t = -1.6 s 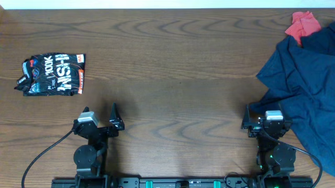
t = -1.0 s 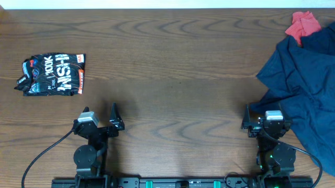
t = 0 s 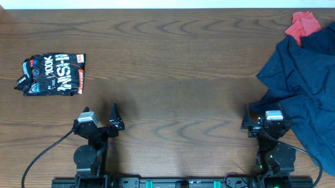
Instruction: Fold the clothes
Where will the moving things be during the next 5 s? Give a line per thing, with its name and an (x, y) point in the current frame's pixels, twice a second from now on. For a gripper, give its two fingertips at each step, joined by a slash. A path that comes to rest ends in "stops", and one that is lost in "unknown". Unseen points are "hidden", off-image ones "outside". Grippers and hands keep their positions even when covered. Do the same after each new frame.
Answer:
navy blue shorts: (305, 97) (305, 97) (305, 97) (305, 97) (305, 97) (305, 97) (305, 94) (304, 92) (250, 80) (197, 72) (197, 72)
robot's left gripper: (89, 108)/(115, 104) (89, 108)/(115, 104) (89, 108)/(115, 104) (89, 108)/(115, 104) (91, 113)/(117, 108) (103, 114)/(127, 109) (105, 115)/(129, 110) (105, 114)/(129, 109) (106, 114)/(129, 109) (109, 111)/(132, 105) (143, 114)/(162, 108)
robot's right gripper: (247, 105)/(278, 104) (247, 105)/(278, 104) (247, 105)/(278, 104) (245, 105)/(276, 104) (249, 106)/(279, 106) (243, 104)/(270, 103) (253, 105)/(270, 106) (255, 102)/(255, 102) (179, 42)/(199, 33) (228, 71)/(256, 71) (262, 92)/(291, 99)

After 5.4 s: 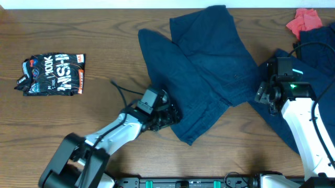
navy blue shorts: (197, 72) (189, 79) (158, 87) (170, 73) (160, 67) (134, 67) (130, 68) (172, 64) (182, 60) (140, 67) (140, 67)
robot's left gripper: (171, 122)/(182, 118) (165, 124)/(166, 124) (140, 89)/(140, 89) (158, 52)/(158, 53) (126, 26)/(126, 26) (113, 48)/(113, 48) (120, 46)/(120, 46) (159, 34)/(160, 33) (130, 17)/(130, 16) (78, 49)/(99, 30) (73, 89)/(97, 73)
robot's right gripper: (268, 95)/(296, 105) (268, 95)/(296, 105) (267, 94)/(295, 105) (267, 94)/(295, 105) (267, 94)/(295, 105) (267, 94)/(295, 105) (267, 94)/(295, 105) (267, 93)/(295, 104) (267, 93)/(295, 104) (262, 92)/(290, 102) (182, 91)/(200, 81)

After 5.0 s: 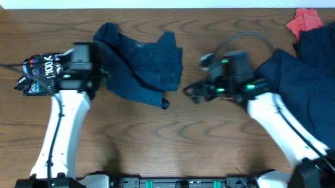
navy blue shorts: (140, 67) (140, 67) (166, 76) (189, 86) (189, 86) (189, 86) (188, 87) (208, 106) (211, 110) stops
robot's left gripper: (73, 89)/(97, 73) (66, 95)/(84, 75) (73, 92)/(90, 72) (108, 90)/(128, 76) (115, 99)/(137, 87) (116, 100)/(138, 89) (116, 102)/(138, 90) (120, 111)/(142, 99) (153, 75)/(174, 73) (172, 73)/(190, 74) (187, 87)/(201, 89)
robot's right gripper: (182, 91)/(200, 81) (155, 106)/(161, 103) (242, 89)/(242, 89) (276, 109)/(284, 111) (225, 71)/(244, 71) (209, 72)/(223, 77) (227, 101)/(227, 101) (270, 128)/(277, 130) (258, 117)/(268, 121) stops

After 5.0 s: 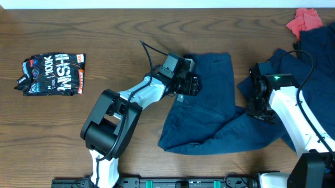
navy blue shorts: (213, 112) (217, 119) (218, 120) (209, 103) (196, 79) (189, 84) (187, 82) (185, 81) (190, 68) (199, 49) (230, 27)
robot's left gripper: (187, 87)/(201, 89) (185, 100)/(198, 100) (182, 111)/(197, 109) (194, 107)/(195, 107) (176, 75)/(177, 75) (181, 55)/(181, 56) (179, 55)/(180, 55) (174, 54)/(174, 54) (173, 54)/(174, 54) (174, 35)/(174, 35) outside
robot's right gripper: (256, 116)/(267, 120) (256, 116)/(267, 120) (256, 115)/(267, 119) (255, 112)/(266, 116) (229, 91)/(242, 93) (221, 91)/(236, 92) (217, 86)/(233, 89) (225, 71)/(239, 82) (219, 74)/(230, 87) (229, 79)/(229, 79) (298, 51)/(298, 51)

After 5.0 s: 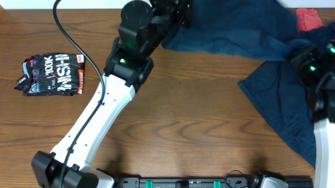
navy blue shorts: (230, 27) (204, 81) (198, 89) (198, 89) (198, 89) (197, 84) (195, 77) (195, 77) (194, 79) (192, 86) (184, 85)
robot's left gripper: outside (157, 67)/(168, 68) (136, 105)/(155, 104) (158, 129)/(177, 130) (159, 127)/(177, 125) (147, 101)/(159, 92) (125, 106)/(140, 94) (150, 130)/(168, 122) (165, 139)/(178, 130) (157, 138)/(157, 137) (135, 136)/(136, 135)
robot's right gripper: (298, 51)/(298, 51) (279, 101)/(279, 101) (275, 112)/(275, 112) (276, 111)/(276, 111) (271, 110)/(271, 110) (270, 108)/(270, 108) (270, 107)/(270, 107) (270, 106)/(271, 107) (269, 106)/(271, 107) (272, 113)/(272, 113) (262, 86)/(262, 86)

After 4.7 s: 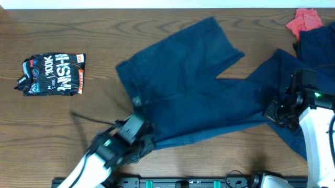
navy blue shorts: (191, 89) (179, 82) (166, 75) (161, 73) (161, 73) (161, 73) (163, 77) (165, 83) (165, 84) (166, 84) (162, 89)
robot's left gripper: (148, 147)/(149, 147) (124, 124)/(124, 124) (100, 82)/(101, 82) (101, 84)/(102, 83) (89, 80)/(107, 66) (104, 91)/(124, 79) (108, 102)/(128, 90) (106, 106)/(126, 95) (96, 112)/(115, 99) (121, 99)/(122, 99) (118, 86)/(119, 86)
robot's right gripper: (271, 119)/(271, 119) (244, 57)/(244, 57) (208, 20)/(208, 20) (194, 34)/(197, 34) (199, 40)/(222, 42) (208, 62)/(218, 64) (224, 88)/(224, 88) (246, 91)/(246, 91) (243, 74)/(247, 75) (196, 65)/(196, 65) (164, 93)/(164, 93)

